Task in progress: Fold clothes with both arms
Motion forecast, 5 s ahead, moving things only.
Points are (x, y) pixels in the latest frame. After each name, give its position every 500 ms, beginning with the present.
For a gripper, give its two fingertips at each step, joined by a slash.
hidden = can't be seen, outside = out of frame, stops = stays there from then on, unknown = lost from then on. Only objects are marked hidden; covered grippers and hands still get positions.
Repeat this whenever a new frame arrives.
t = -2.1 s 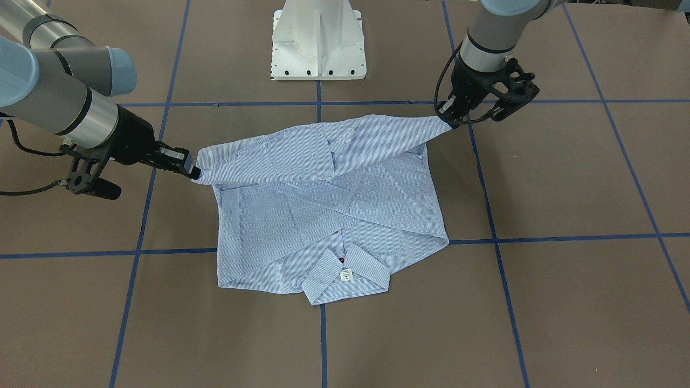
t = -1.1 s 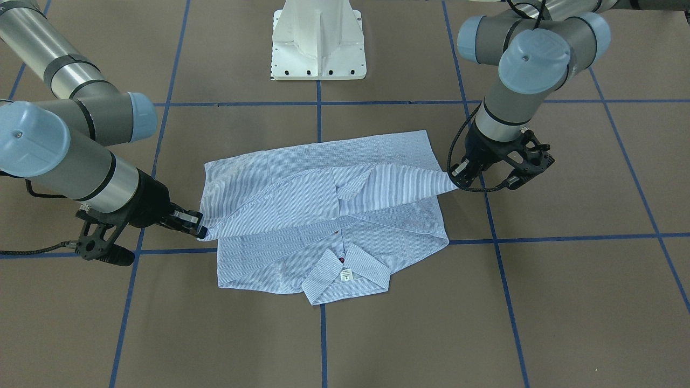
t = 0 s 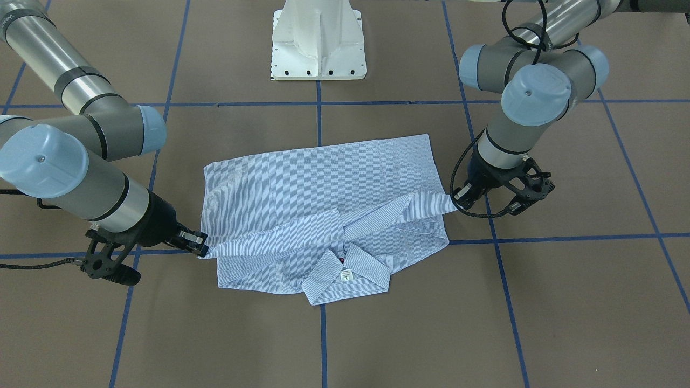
light blue striped shirt: (326, 214) (326, 214) (326, 214) (326, 214) (326, 214) (325, 214) (323, 212) (318, 206) (294, 180) (270, 155) (262, 147)
robot's left gripper: (465, 207)/(465, 207) (476, 205)/(464, 212) (502, 197)/(470, 215) (501, 188)/(467, 206) (500, 185)/(466, 203) (500, 185)/(466, 203) (501, 185)/(467, 203) (502, 184)/(468, 202) (505, 180)/(470, 198) (505, 179)/(471, 198) (496, 175)/(461, 191)
robot's right gripper: (204, 252)/(204, 252) (208, 256)/(199, 253) (221, 240)/(185, 234) (232, 192)/(198, 190) (232, 181)/(199, 179) (229, 177)/(210, 177) (221, 174)/(221, 174) (210, 147)/(210, 147) (199, 99)/(198, 99) (195, 58)/(195, 58) (211, 56)/(196, 58)

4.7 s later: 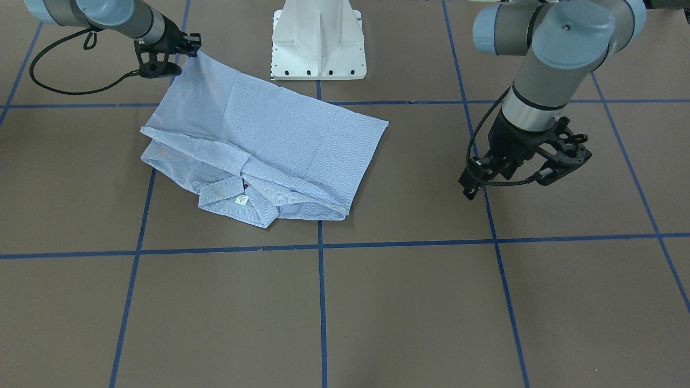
light blue striped shirt: (262, 147) (262, 147) (262, 147) (262, 147) (262, 147) (262, 147) (263, 147) (270, 150) (276, 153) (283, 161) (295, 184)
robot's left gripper: (503, 179)/(468, 196) (489, 172)/(453, 187) (431, 150)/(397, 160) (392, 121)/(364, 134) (394, 121)/(367, 133) (390, 117)/(364, 128) (391, 121)/(367, 133) (384, 127)/(374, 132) (383, 128)/(383, 128) (402, 163)/(402, 163) (399, 223)/(398, 224)
robot's right gripper: (195, 54)/(195, 54) (219, 60)/(199, 64) (225, 81)/(193, 88) (221, 88)/(188, 97) (220, 89)/(187, 98) (223, 90)/(189, 99) (225, 91)/(192, 100) (224, 91)/(191, 101) (223, 93)/(190, 102) (219, 95)/(186, 104) (216, 94)/(183, 103)

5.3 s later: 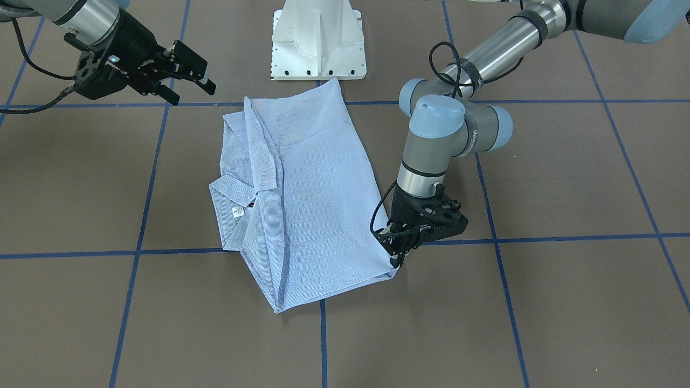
light blue striped shirt: (303, 200) (308, 212) (312, 219) (315, 222) stops
robot's left gripper: (395, 264)/(395, 264) (384, 293)/(383, 294) (395, 311)/(395, 311) (403, 313)/(386, 317) (433, 290)/(396, 298) (491, 223)/(452, 227) (499, 197)/(461, 200) (494, 194)/(457, 197) (491, 193)/(454, 195) stops
robot's right gripper: (214, 92)/(180, 102) (210, 90)/(177, 101) (208, 90)/(174, 101) (206, 99)/(172, 111) (240, 133)/(201, 142) (286, 162)/(244, 168) (301, 189)/(261, 194) (305, 191)/(268, 195) (296, 190)/(260, 194) (294, 191)/(259, 195) (279, 194)/(241, 198)

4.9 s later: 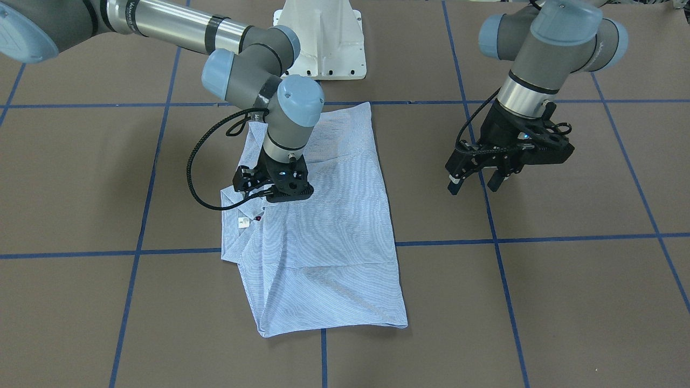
robot's left gripper: (489, 191)/(452, 193) (481, 187)/(445, 189) (479, 186)/(442, 187) (440, 159)/(406, 160) (388, 128)/(357, 130) (376, 118)/(347, 120) (375, 117)/(347, 120) (370, 120)/(352, 121) stops
robot's right gripper: (282, 194)/(245, 198) (244, 195)/(205, 198) (226, 191)/(185, 195) (248, 160)/(205, 167) (259, 134)/(215, 140) (266, 119)/(224, 126) (267, 110)/(225, 119) stops

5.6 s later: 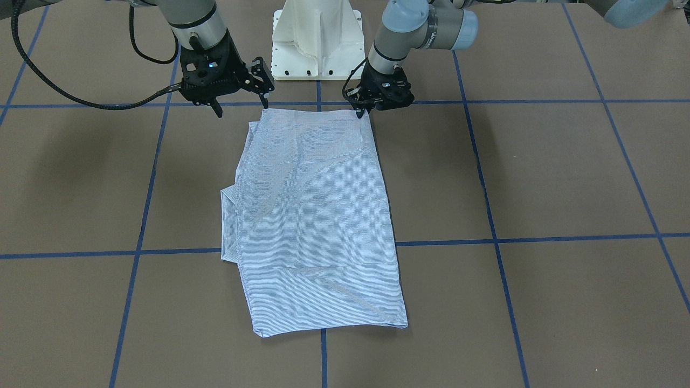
robot's right gripper: (265, 107)/(223, 115) (267, 106)/(226, 113) (278, 105)/(241, 103) (278, 118)/(247, 111) (278, 125)/(248, 117) (281, 128)/(251, 119) (285, 129)/(254, 120) (281, 134)/(252, 125) (278, 135)/(254, 128) (278, 135)/(250, 125) (279, 135)/(248, 124)

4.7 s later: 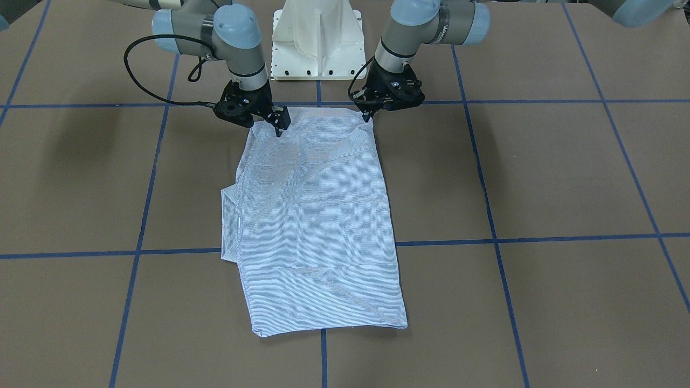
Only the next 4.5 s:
light blue striped shirt: (317, 224) (317, 224) (317, 225) (317, 225) (317, 225) (317, 225) (318, 224) (319, 195) (319, 165) (320, 135)
robot's left gripper: (366, 121)/(366, 121) (366, 120)/(365, 120) (366, 118)/(366, 118) (368, 118)/(367, 118) (368, 118)/(367, 118) (369, 119)/(368, 119) (370, 118)/(370, 118) (367, 96)/(366, 96) (365, 49)/(364, 49) (374, 34)/(373, 34)
robot's right gripper: (279, 135)/(248, 124) (279, 134)/(249, 124) (283, 130)/(253, 120) (282, 131)/(252, 121) (279, 134)/(256, 125) (273, 132)/(269, 130) (272, 125)/(270, 124) (268, 103)/(266, 103) (272, 59)/(270, 59) (273, 51)/(271, 51)

